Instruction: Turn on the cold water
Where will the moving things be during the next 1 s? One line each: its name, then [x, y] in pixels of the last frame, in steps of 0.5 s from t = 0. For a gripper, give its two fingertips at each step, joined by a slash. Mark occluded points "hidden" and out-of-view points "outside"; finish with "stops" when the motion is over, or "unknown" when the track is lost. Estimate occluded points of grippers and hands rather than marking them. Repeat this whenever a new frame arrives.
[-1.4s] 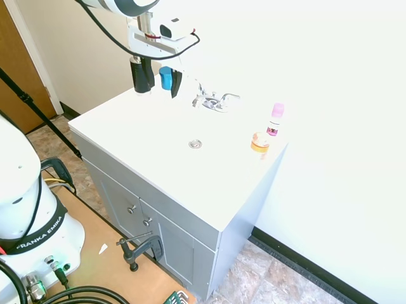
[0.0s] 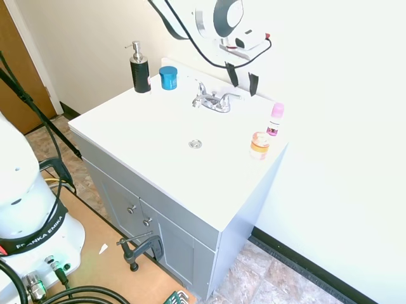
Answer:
gripper: [255, 89]/[240, 81] [257, 95]/[243, 88] [255, 101]/[240, 93]

